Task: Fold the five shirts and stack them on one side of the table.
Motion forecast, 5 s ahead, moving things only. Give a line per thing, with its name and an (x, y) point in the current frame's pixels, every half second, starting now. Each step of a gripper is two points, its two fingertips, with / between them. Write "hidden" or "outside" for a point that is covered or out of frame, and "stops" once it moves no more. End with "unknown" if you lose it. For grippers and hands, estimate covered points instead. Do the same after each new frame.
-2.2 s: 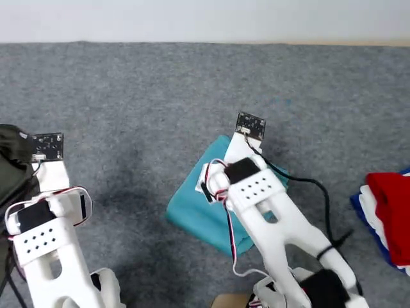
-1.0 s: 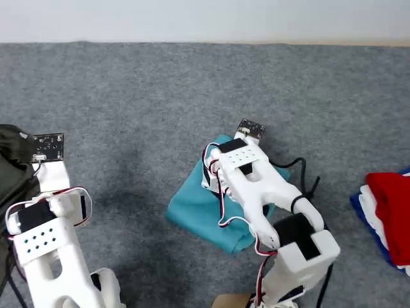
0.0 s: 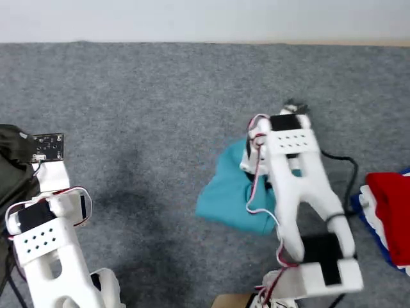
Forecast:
folded teal shirt: (251, 185) (296, 174) (349, 172) (386, 177) (403, 197) (405, 212) (405, 216) (405, 219) stops
right gripper: (264, 174)/(271, 174) (311, 158)/(318, 161) (367, 149)/(374, 154) (403, 161)/(404, 167) outside outside outside outside outside outside outside

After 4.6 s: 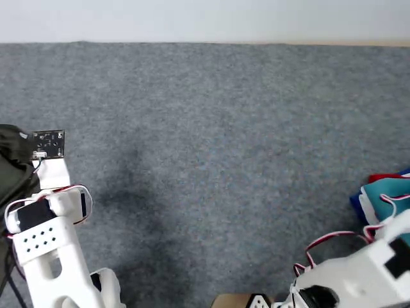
dark olive printed shirt: (10, 194) (10, 194) (10, 194) (10, 194) (10, 194) (10, 194) (10, 194) (10, 194) (10, 193) (11, 191) (27, 184)
left gripper: (69, 186)/(63, 187) (67, 184)/(61, 185) (65, 181)/(59, 183) (63, 179)/(57, 180) (63, 178)/(56, 179) (58, 174)/(51, 175) (51, 169)/(27, 165) (47, 164)/(9, 154) (48, 165)/(17, 151) (46, 145)/(31, 139) (71, 120)/(66, 118)
right gripper: outside outside outside outside (409, 199)/(409, 216) (409, 203)/(409, 215) (401, 211)/(409, 217) (395, 216)/(404, 220) (394, 216)/(403, 220) (392, 213)/(400, 217) (390, 212)/(398, 215)

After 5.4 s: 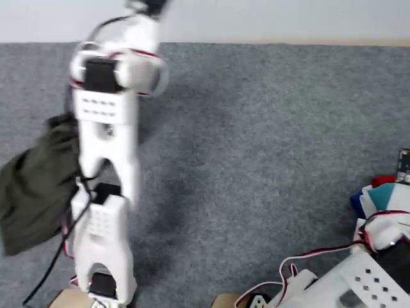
dark olive printed shirt: (59, 172) (140, 161) (173, 157) (173, 158) (173, 158) (173, 158) (173, 158) (173, 157) (175, 156) (168, 160) (168, 160)
left gripper: (123, 94)/(117, 92) (191, 91)/(158, 79) (186, 121)/(146, 103) (134, 173)/(99, 152) (130, 198)/(97, 176) (132, 206)/(101, 185) (127, 204)/(107, 191) (118, 197)/(113, 194) (103, 176)/(98, 173) (81, 188)/(75, 188) (83, 193)/(77, 192)
right gripper: (390, 212)/(398, 215) (390, 212)/(398, 215) (385, 215)/(393, 218) (376, 221)/(385, 224) (375, 223)/(383, 225) (373, 224)/(382, 227) (372, 225)/(381, 228) (371, 225)/(379, 227) (346, 202)/(359, 201) (283, 139)/(303, 130) (226, 145)/(246, 131)

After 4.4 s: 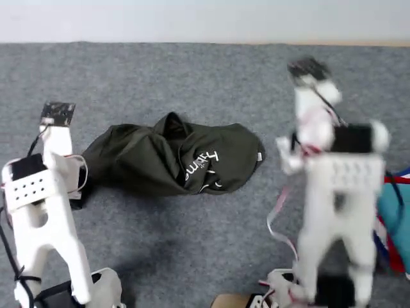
dark olive printed shirt: (168, 160) (168, 160) (168, 161) (168, 160) (167, 159) (179, 134) (179, 108) (128, 153) (128, 182) (126, 200) (117, 203)
left gripper: (81, 187)/(75, 187) (83, 192)/(77, 191) (84, 196)/(79, 196) (82, 192)/(76, 192) (76, 182)/(70, 183) (92, 126)/(85, 126) (70, 89)/(62, 87) (51, 82)/(41, 82) (48, 125)/(40, 125) (31, 190)/(24, 191) (34, 234)/(28, 235)
right gripper: (295, 137)/(314, 130) (237, 144)/(257, 131) (180, 150)/(201, 132) (160, 144)/(175, 130) (165, 130)/(170, 126) (209, 78)/(216, 74) (281, 43)/(288, 38) (330, 56)/(338, 51) (337, 59)/(345, 54) (338, 63)/(347, 57) (209, 132)/(218, 121)

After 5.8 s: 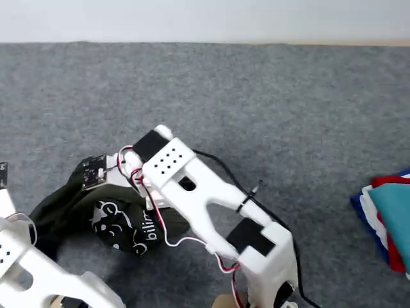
dark olive printed shirt: (115, 205) (115, 205) (115, 205) (131, 186) (147, 168) (163, 156) (176, 172) (184, 180) (171, 156) (156, 130) (144, 140)
left gripper: (34, 234)/(28, 235) (34, 234)/(28, 235) (34, 234)/(28, 235) (48, 198)/(42, 198) (63, 162)/(56, 162) (76, 136)/(69, 135) (87, 148)/(80, 146) (94, 153)/(87, 150) (78, 123)/(70, 121) (36, 86)/(26, 85) (16, 95)/(6, 97)
right gripper: (143, 205)/(143, 179) (136, 210)/(135, 186) (135, 202)/(133, 196) (153, 163)/(153, 157) (171, 125)/(172, 118) (186, 100)/(189, 91) (192, 132)/(197, 115) (199, 151)/(205, 131) (217, 117)/(220, 111) (258, 85)/(263, 78) (293, 97)/(300, 89)

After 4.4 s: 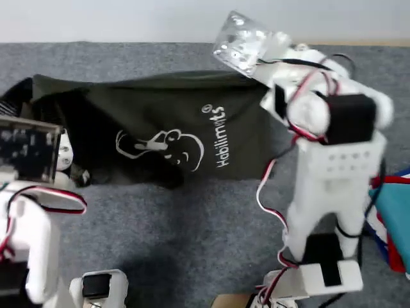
dark olive printed shirt: (157, 130) (150, 133) (121, 170) (93, 207) (149, 231) (144, 235) stops
left gripper: (40, 85)/(31, 83) (18, 92)/(6, 94) (10, 107)/(3, 110) (2, 122)/(0, 126) (98, 160)/(92, 158) (88, 196)/(82, 193) (89, 209)/(83, 206) (89, 212)/(83, 208) (88, 212)/(82, 209) (87, 215)/(81, 213) (88, 220)/(82, 218)
right gripper: (252, 83)/(256, 76) (284, 93)/(291, 85) (327, 111)/(335, 101) (370, 128)/(379, 117) (266, 155)/(284, 122) (181, 179)/(191, 146) (142, 190)/(143, 160) (132, 189)/(130, 172) (124, 174)/(123, 163) (125, 181)/(124, 162) (126, 188)/(125, 169)

